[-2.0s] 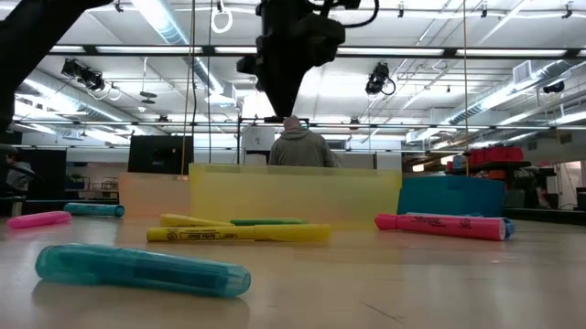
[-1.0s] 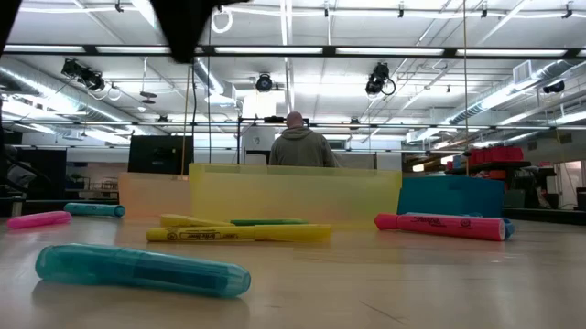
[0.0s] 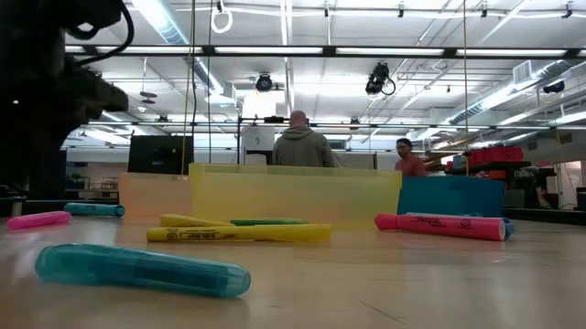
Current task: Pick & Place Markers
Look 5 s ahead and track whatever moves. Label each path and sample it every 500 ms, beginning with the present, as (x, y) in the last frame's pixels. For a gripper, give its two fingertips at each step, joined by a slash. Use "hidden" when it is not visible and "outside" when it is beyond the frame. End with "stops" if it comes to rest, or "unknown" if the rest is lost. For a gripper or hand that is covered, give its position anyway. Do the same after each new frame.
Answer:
slim pink highlighter: (38, 219) (41, 220) (44, 220) (45, 219) (47, 179) (86, 88) (149, 47) (188, 88) (198, 127) (205, 147) hidden
robot's left gripper: (17, 185)/(37, 184) (38, 210)/(77, 205) (30, 231)/(63, 231) (41, 229)/(56, 229) (62, 203)/(72, 203) (99, 66)/(106, 66) (157, 54)/(163, 52) (194, 92)/(199, 91) (202, 130)/(206, 129) (210, 165)/(211, 165) (205, 196)/(206, 197)

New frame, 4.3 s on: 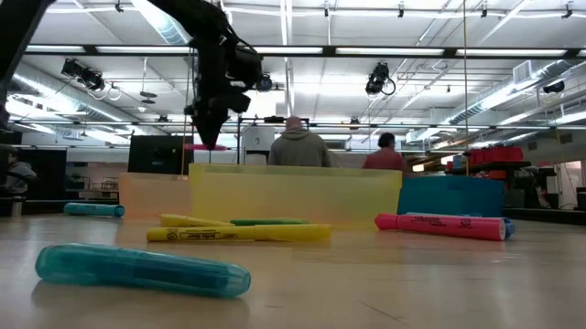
robot's left gripper: (208, 151)/(210, 151) (219, 184)/(220, 184) (200, 210)/(201, 210) (194, 211)/(196, 212) (201, 167)/(202, 169) (202, 121)/(212, 121) (174, 104)/(190, 103) (116, 118)/(134, 119) (103, 140)/(114, 140) (82, 177)/(77, 176) (95, 182)/(97, 183)

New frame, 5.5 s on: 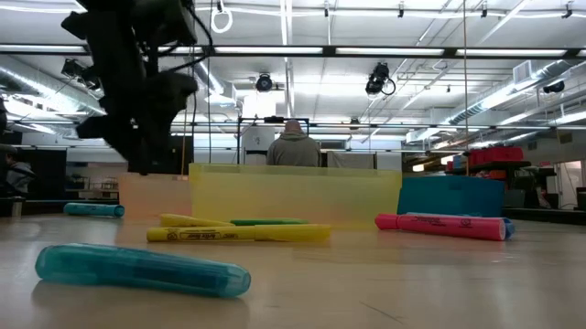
yellow highlighter with black label: (239, 234) (239, 234) (239, 234) (239, 234) (239, 234) (239, 234) (242, 233) (240, 233) (259, 112) (300, 1) (311, 0)
robot's left gripper: (148, 175)/(166, 166) (198, 90)/(201, 70) (196, 88)/(189, 71) (190, 139)/(185, 127) (211, 170)/(208, 161) (216, 232)/(215, 234) (226, 237)/(225, 240) (221, 234)/(220, 235) (247, 117)/(247, 115) outside outside

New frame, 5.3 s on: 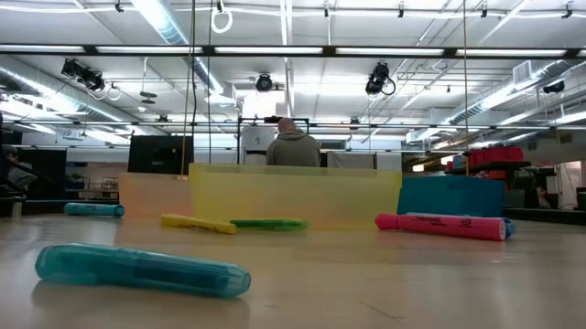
yellow highlighter with black label: hidden (314, 2) (299, 48) (279, 110) (295, 146) hidden hidden hidden hidden hidden hidden
robot's left gripper: outside (318, 1)/outside (297, 53)/(298, 51) (271, 113)/(270, 113) (285, 149)/(285, 148) (294, 191)/(294, 191) (288, 210)/(288, 209) (274, 204)/(274, 203) (274, 107)/(276, 104) (217, 77)/(222, 74) (196, 64)/(202, 63)

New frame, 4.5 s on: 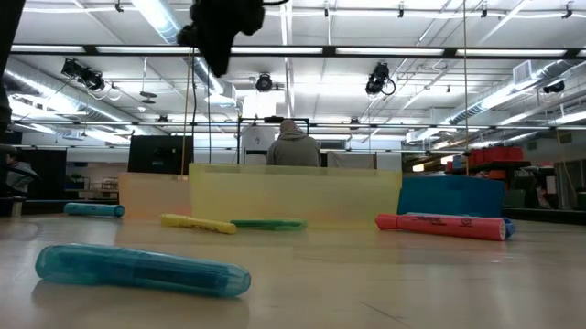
robot's left gripper: (217, 77)/(222, 74) (196, 64)/(202, 63) (182, 45)/(190, 43) (176, 36)/(189, 34) (179, 115)/(224, 115) (182, 220)/(232, 221) (196, 224)/(242, 223) (198, 220)/(240, 220) (177, 233)/(223, 235) (177, 235)/(218, 237) (179, 237)/(207, 239)

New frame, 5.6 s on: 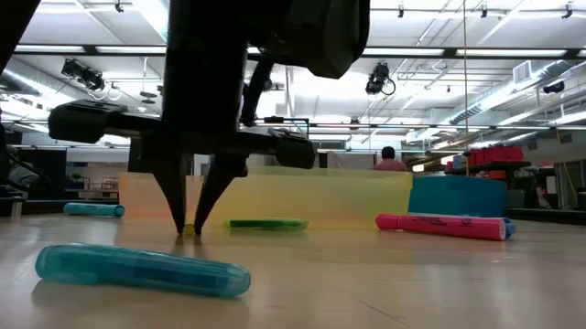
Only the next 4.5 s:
yellow highlighter: (190, 228) (171, 144) (219, 74) (270, 65) (303, 93) (307, 140) (305, 167) hidden hidden hidden
robot's left gripper: (164, 238)/(174, 239) (157, 140)/(164, 141) (209, 56)/(214, 56) (259, 59)/(261, 57) (266, 89)/(266, 88) (276, 131)/(277, 130) (261, 180)/(261, 180) (274, 188)/(274, 188) (271, 201)/(272, 202) (263, 203)/(265, 204)

